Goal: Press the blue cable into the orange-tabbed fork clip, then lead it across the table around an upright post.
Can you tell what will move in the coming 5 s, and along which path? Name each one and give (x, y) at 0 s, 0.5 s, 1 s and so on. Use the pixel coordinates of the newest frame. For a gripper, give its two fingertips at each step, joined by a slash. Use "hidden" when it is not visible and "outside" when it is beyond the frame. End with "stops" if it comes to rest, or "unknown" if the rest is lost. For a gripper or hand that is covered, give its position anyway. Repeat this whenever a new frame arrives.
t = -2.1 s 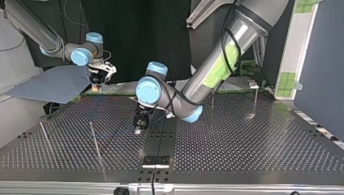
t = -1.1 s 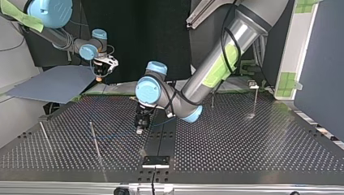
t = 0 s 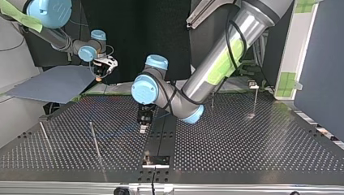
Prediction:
right gripper: (142, 130)/(142, 133) (129, 123)/(130, 125) (122, 122)/(123, 124) (112, 126)/(112, 128) (105, 127)/(105, 129) (105, 126)/(105, 129) (107, 127)/(107, 129) (107, 126)/(107, 129) (108, 125)/(109, 127) (113, 123)/(114, 126) (122, 120)/(125, 126)

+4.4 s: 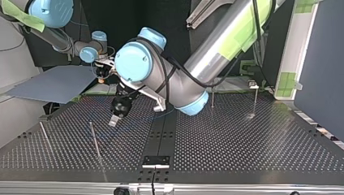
right gripper: (111, 124)/(112, 126) (120, 121)/(123, 126) (129, 118)/(134, 126) (138, 110)/(145, 118) (147, 100)/(154, 106) (155, 90)/(162, 94) (162, 78)/(169, 82) (171, 66)/(178, 70) (182, 54)/(187, 57) (190, 45)/(195, 49) (188, 50)/(192, 52)

